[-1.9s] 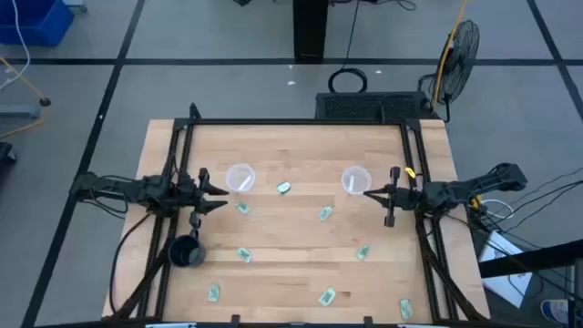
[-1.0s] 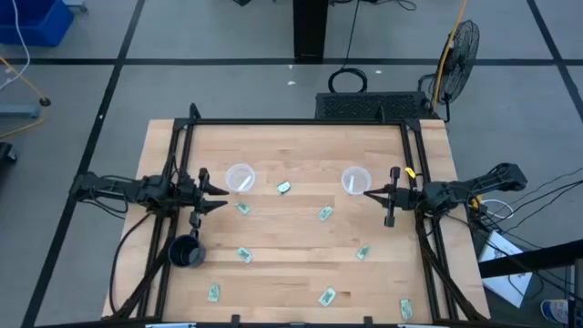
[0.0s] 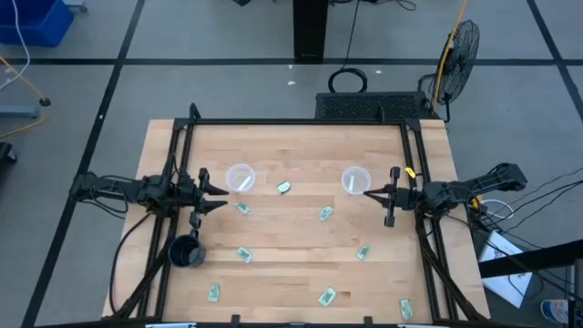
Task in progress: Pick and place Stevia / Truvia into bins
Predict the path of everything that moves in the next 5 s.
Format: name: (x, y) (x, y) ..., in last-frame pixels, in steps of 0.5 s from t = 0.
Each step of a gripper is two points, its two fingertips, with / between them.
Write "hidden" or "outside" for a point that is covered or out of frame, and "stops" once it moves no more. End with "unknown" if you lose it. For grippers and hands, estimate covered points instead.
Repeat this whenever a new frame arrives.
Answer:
robot's left gripper: (229, 194)/(228, 203) (229, 194)/(228, 203) (229, 194)/(228, 203) (229, 194)/(228, 203) (228, 192)/(226, 201) (227, 191)/(225, 199) (227, 189)/(225, 198) (227, 175)/(227, 183) (236, 167)/(239, 175) (263, 184)/(266, 191) (285, 176)/(288, 183)

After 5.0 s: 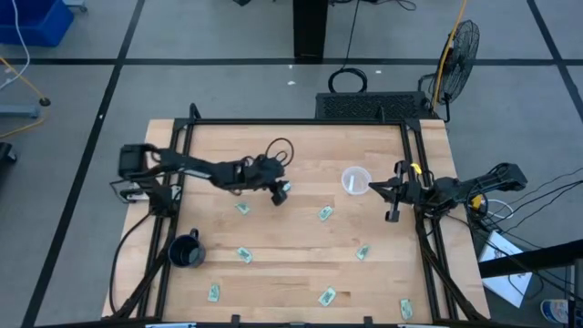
green and white sweetener packet: (283, 188) (281, 183) (279, 179) hidden hidden hidden hidden (242, 186) stops
robot's left gripper: (285, 176)/(288, 183) (283, 178)/(286, 184) (284, 176)/(284, 176) (249, 168)/(249, 168) (241, 177)/(241, 177) (245, 180)/(245, 180) (246, 177)/(248, 180) (250, 169)/(253, 173) (259, 157)/(262, 162) stops
robot's right gripper: (369, 186)/(369, 186) (369, 186)/(369, 186) (368, 187)/(368, 187) (367, 188)/(367, 188) (367, 188)/(367, 187) (367, 187)/(367, 187) (367, 188)/(367, 187) (362, 195)/(363, 188) (338, 211)/(339, 203) (323, 226)/(323, 218) (321, 220)/(322, 214)

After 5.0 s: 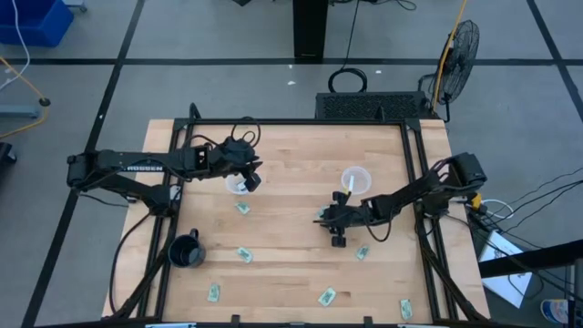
green and white sweetener packet: (323, 212) (323, 212) (325, 213) (325, 213) (325, 213) (330, 192) hidden hidden hidden hidden hidden
robot's left gripper: (259, 158)/(262, 162) (259, 158)/(262, 162) (259, 158)/(262, 162) (259, 158)/(262, 162) (259, 159)/(262, 163) (259, 159)/(262, 163) (259, 159)/(262, 163) (261, 157)/(264, 162) (261, 157)/(264, 162) (265, 188)/(266, 193) (247, 205)/(249, 211)
robot's right gripper: (321, 220)/(322, 214) (322, 216)/(322, 216) (319, 217)/(319, 217) (322, 218)/(322, 213) (322, 214)/(322, 212) (324, 195)/(324, 195) (347, 174)/(347, 174) (353, 178)/(353, 178) (350, 178)/(352, 176) (336, 182)/(338, 178) (335, 186)/(336, 182)

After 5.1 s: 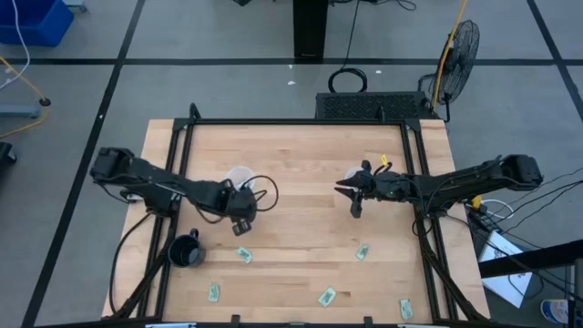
robot's left gripper: (242, 206)/(244, 211) (244, 211)/(246, 216) (246, 215)/(246, 216) (255, 196)/(255, 196) (243, 183)/(243, 183) (244, 185)/(245, 186) (244, 184)/(246, 190) (260, 168)/(262, 175) (283, 161)/(285, 169) (282, 157)/(284, 164) (282, 156)/(284, 164)
robot's right gripper: (335, 186)/(336, 182) (334, 185)/(335, 181) (333, 184)/(335, 180) (333, 183)/(334, 179) (333, 183)/(334, 179) (333, 183)/(334, 179) (333, 184)/(334, 180) (332, 211)/(332, 201) (335, 243)/(334, 233) (358, 268)/(357, 258) (363, 258)/(363, 249)

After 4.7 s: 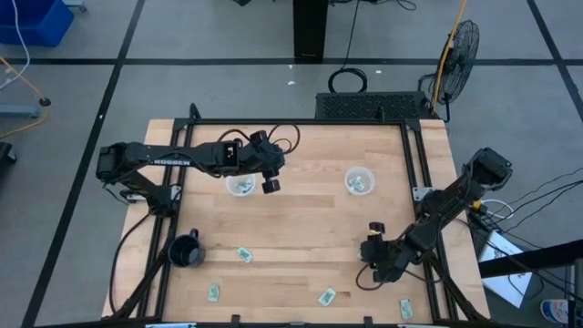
green and white sweetener packet: (363, 252) hidden hidden (356, 193) hidden hidden hidden hidden (356, 185) stops
green and white sweetener packet: (244, 254) (244, 254) (244, 254) (244, 254) (244, 254) (244, 254) (244, 254) (244, 254) (244, 254) (244, 254) (245, 242)
robot's left gripper: (281, 156)/(283, 163) (282, 156)/(283, 164) (282, 156)/(283, 164) (282, 156)/(283, 164) (282, 156)/(283, 164) (277, 194)/(276, 201) (245, 238)/(242, 245) (244, 246)/(242, 254) (241, 243)/(240, 251) (243, 248)/(242, 255) (245, 241)/(244, 241)
robot's right gripper: (361, 260)/(360, 251) (362, 254)/(362, 246) (349, 238)/(349, 238) (355, 188)/(356, 187) (357, 182)/(360, 178) (340, 180)/(343, 174) (335, 185)/(338, 179) (325, 161)/(328, 154) (327, 148)/(331, 142) stops

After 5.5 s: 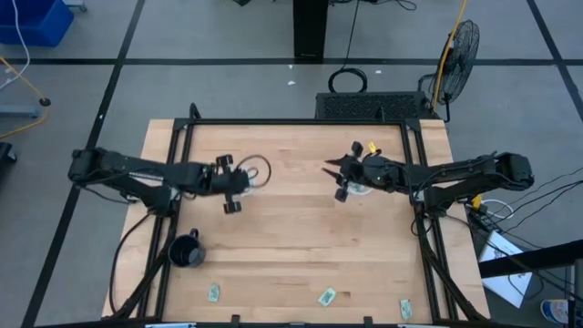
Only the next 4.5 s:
green and white sweetener packet: (405, 309) (405, 309) (405, 309) (405, 309) (405, 309) (405, 309) hidden hidden hidden (353, 251)
robot's left gripper: (243, 183)/(243, 183) (241, 180)/(241, 182) (241, 177)/(243, 183) (251, 169)/(253, 179) (276, 165)/(277, 175) stops
robot's right gripper: (324, 166)/(326, 161) (325, 181)/(326, 175) (324, 190)/(325, 184) (335, 218)/(335, 211) (386, 286)/(389, 282) (399, 310)/(405, 308) (409, 318)/(414, 316) (403, 307)/(406, 306) (381, 287)/(381, 287) (363, 246)/(363, 246)

